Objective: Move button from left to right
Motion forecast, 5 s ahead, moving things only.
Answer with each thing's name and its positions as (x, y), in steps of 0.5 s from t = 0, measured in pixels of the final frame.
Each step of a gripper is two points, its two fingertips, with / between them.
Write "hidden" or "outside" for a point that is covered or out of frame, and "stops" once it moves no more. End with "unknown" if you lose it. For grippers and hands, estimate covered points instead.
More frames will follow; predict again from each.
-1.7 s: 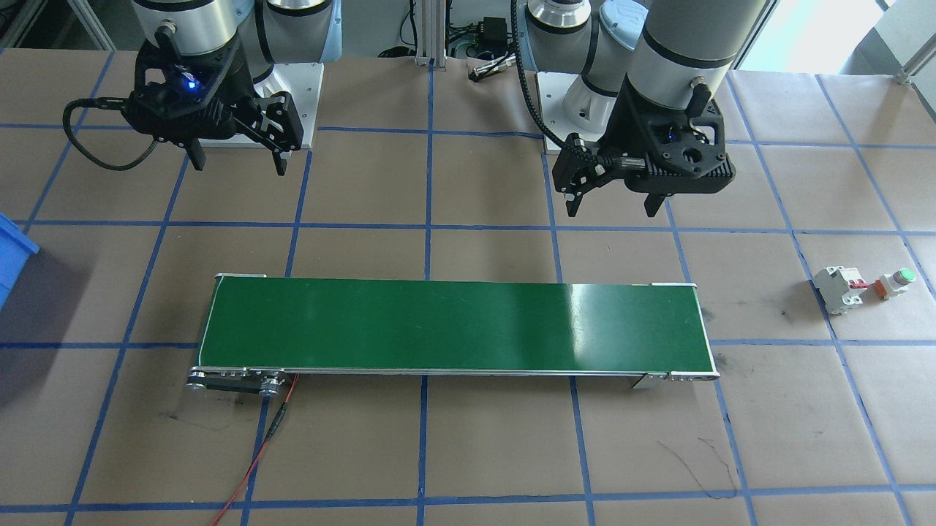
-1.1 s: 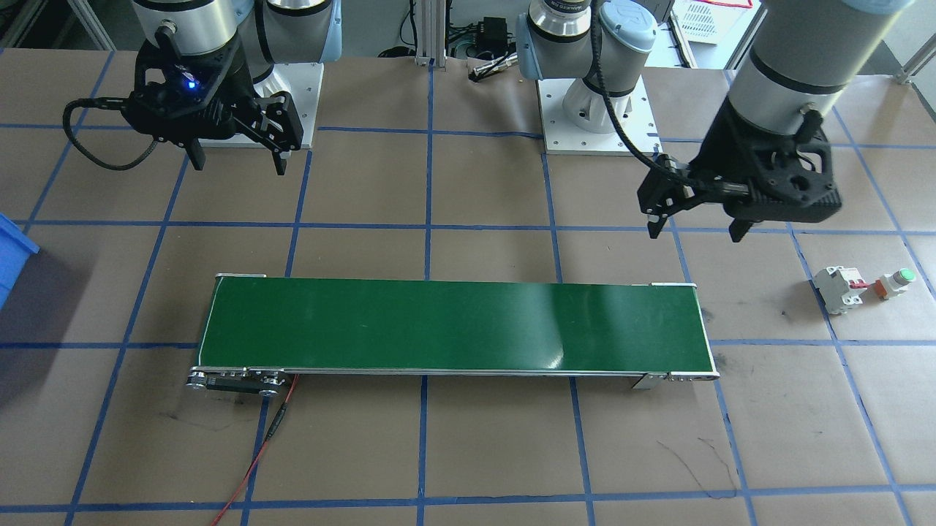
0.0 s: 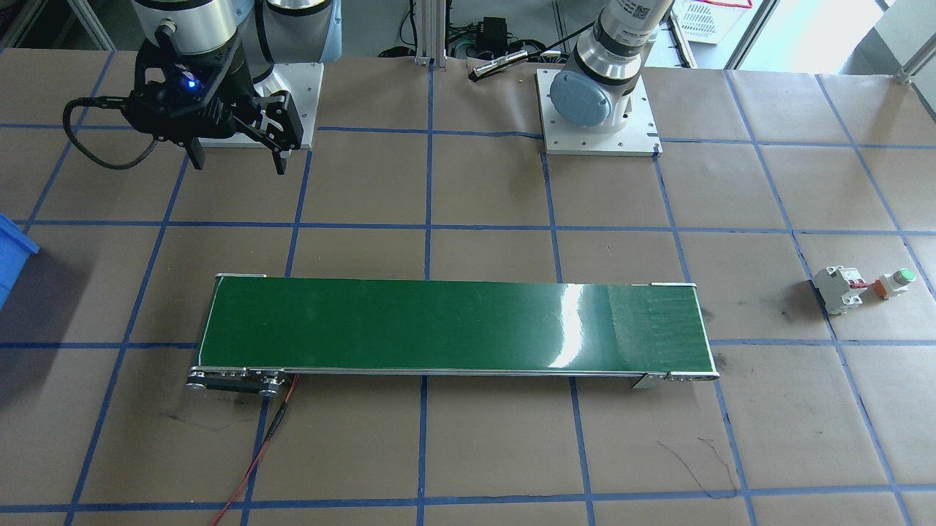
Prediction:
right gripper: outside outside outside outside outside (906, 288)/(913, 277) (894, 290)/(900, 279) (882, 291)/(887, 280) (879, 289)/(885, 281) (879, 285)/(885, 277) (889, 272)/(896, 265)

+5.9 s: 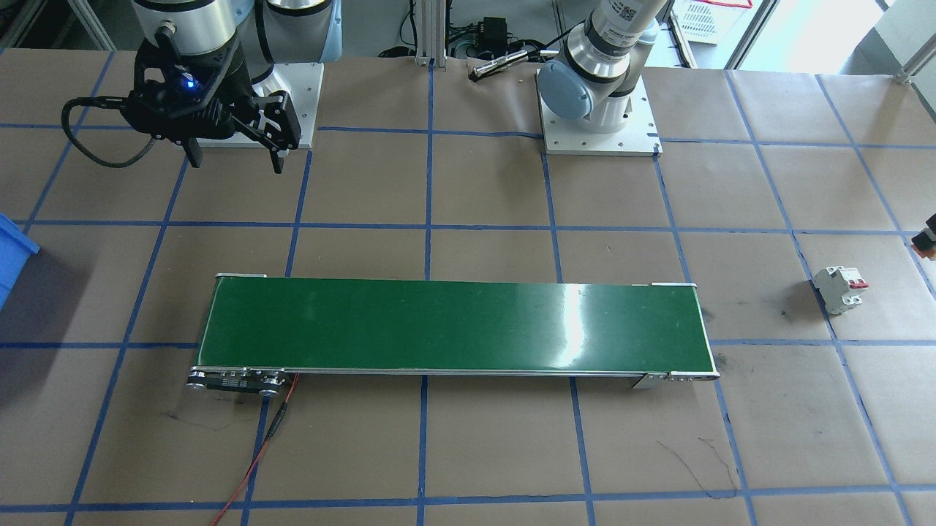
green-capped push button: (927, 244) (901, 243) (857, 244) (782, 253) (734, 271) (702, 279) (675, 288) (665, 307) (655, 318) (648, 321) (636, 323)
right gripper: (914, 243)/(924, 238) (883, 243)/(896, 238) (835, 244)/(850, 240) (760, 255)/(777, 250) (715, 274)/(733, 272) (688, 287)/(699, 276) (666, 300)/(671, 280) (660, 321)/(662, 297) (652, 333)/(652, 306) (645, 336)/(647, 307) (644, 339)/(645, 306)

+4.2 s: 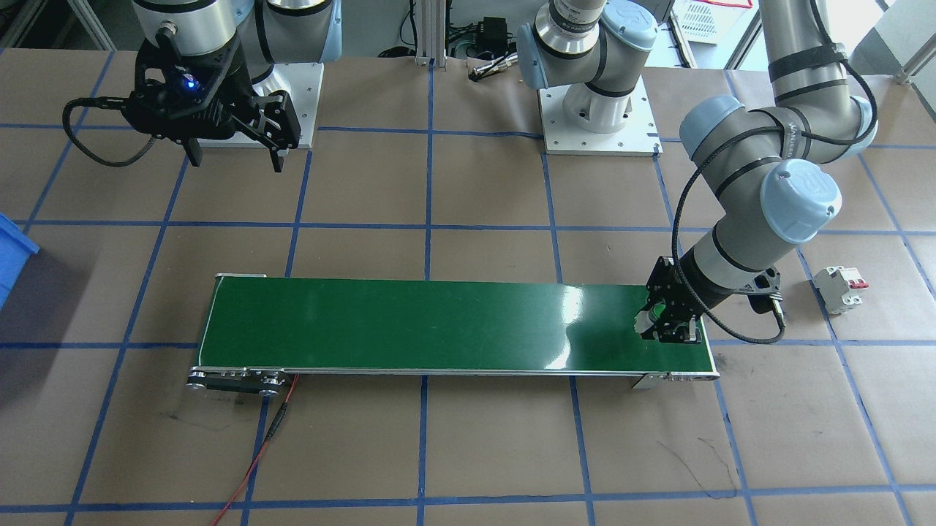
green-capped push button: (649, 320) (647, 322) (618, 324) (581, 325) (541, 326) (496, 325) (454, 324) (412, 324) (370, 323) (335, 323) (303, 323)
left gripper: (196, 167)/(278, 172) (196, 167)/(278, 172) (196, 167)/(278, 172) (197, 168)/(279, 172) (201, 188)/(282, 192) (210, 245)/(290, 246) (232, 281)/(308, 277) (260, 306)/(332, 297) (288, 331)/(357, 316) (296, 339)/(341, 321) (297, 342)/(313, 321)
right gripper: (646, 335)/(648, 307) (644, 337)/(646, 308) (646, 340)/(644, 303) (649, 344)/(643, 295) (653, 343)/(649, 294) (658, 335)/(669, 304) (658, 295)/(688, 271) (656, 240)/(707, 216) (654, 185)/(725, 161) (653, 162)/(730, 139) (652, 150)/(729, 129)

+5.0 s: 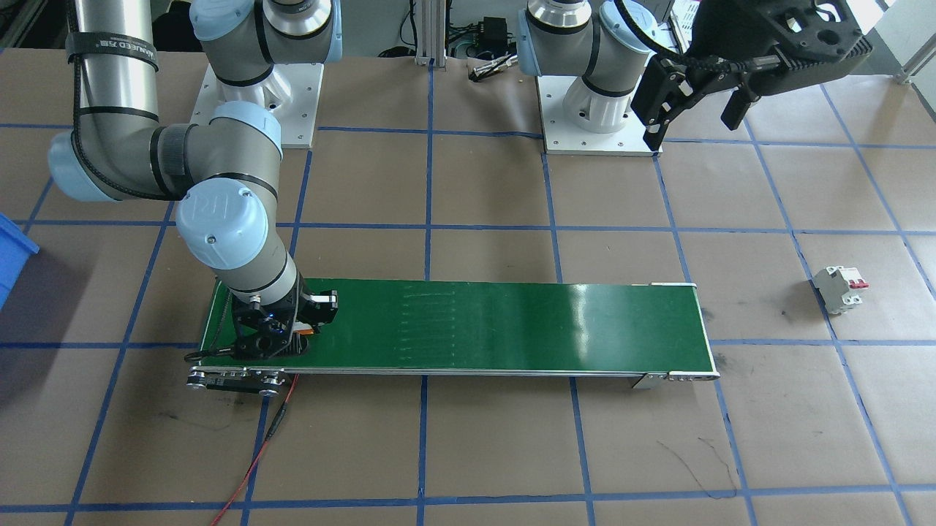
left gripper: (297, 342)/(313, 321) outside outside outside outside outside outside outside outside outside (189, 210)/(275, 203)
right gripper: (652, 150)/(730, 129) (640, 147)/(719, 130) (627, 143)/(709, 131) (615, 141)/(698, 132) (604, 144)/(687, 137) (593, 147)/(675, 142) stops

